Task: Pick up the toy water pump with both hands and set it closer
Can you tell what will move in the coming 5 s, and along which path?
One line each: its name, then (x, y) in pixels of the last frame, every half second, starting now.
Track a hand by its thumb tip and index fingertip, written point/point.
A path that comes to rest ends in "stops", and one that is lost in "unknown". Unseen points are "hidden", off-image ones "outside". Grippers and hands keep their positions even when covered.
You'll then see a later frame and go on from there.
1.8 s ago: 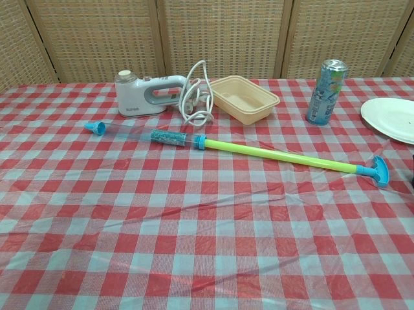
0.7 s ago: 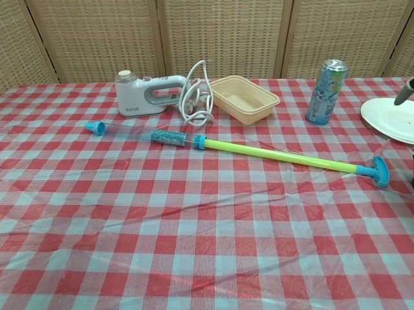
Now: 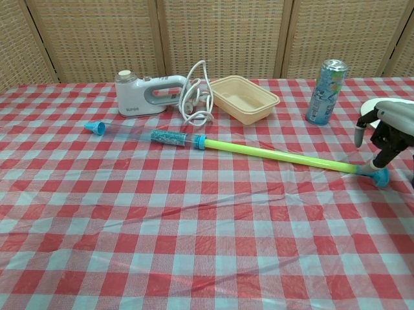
green and blue toy water pump: (236, 149) (236, 149) (237, 149) (237, 149) (238, 149) (237, 146) (237, 117) (226, 98) (211, 96) (205, 96) (200, 96)
left robot hand: outside outside outside outside outside outside outside outside outside (0, 63)/(3, 43) (7, 65)/(22, 44)
right robot hand: (359, 170)/(358, 147) (347, 172)/(349, 157) (344, 173)/(346, 162) (342, 173)/(345, 165) (342, 175)/(343, 166) (340, 171)/(340, 161) (338, 149)/(340, 139) (339, 135)/(341, 123) (339, 132)/(338, 119) (336, 131)/(335, 119) (333, 132)/(332, 119)

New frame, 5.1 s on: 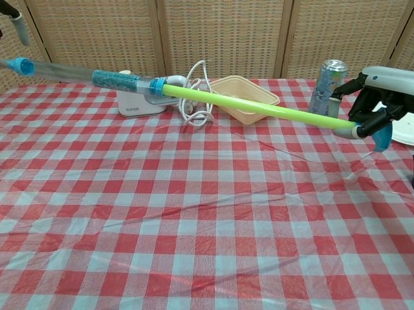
green and blue toy water pump: (199, 96) (197, 98) (195, 100) (196, 106) (201, 112) (206, 120) (210, 130) (209, 137) (208, 143) (208, 147) (196, 174)
left robot hand: (9, 65)/(27, 45) (16, 80)/(33, 62) (20, 86)/(34, 73) (26, 91)/(37, 79) (44, 99)/(55, 87) (65, 109)/(76, 97) (81, 116)/(91, 105) (88, 121)/(99, 110) (95, 124)/(106, 112) (101, 130)/(113, 119) (91, 126)/(104, 120)
right robot hand: (332, 132)/(332, 119) (332, 133)/(331, 120) (331, 134)/(330, 122) (327, 136)/(325, 123) (318, 137)/(314, 124) (303, 144)/(300, 129) (291, 154)/(288, 138) (280, 161)/(277, 145) (270, 170)/(265, 152) (263, 172)/(259, 154) (276, 191)/(268, 171)

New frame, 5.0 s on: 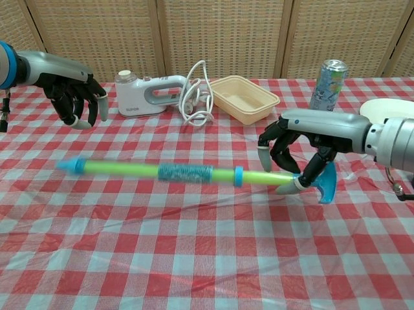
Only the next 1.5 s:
green and blue toy water pump: (196, 174) (178, 212) (176, 207) (176, 207)
left robot hand: (91, 126)/(104, 120) (72, 133)/(93, 116) (55, 126)/(82, 91) outside
right robot hand: (276, 191)/(268, 171) (293, 196)/(265, 159) (324, 193)/(284, 130) (380, 198)/(337, 121)

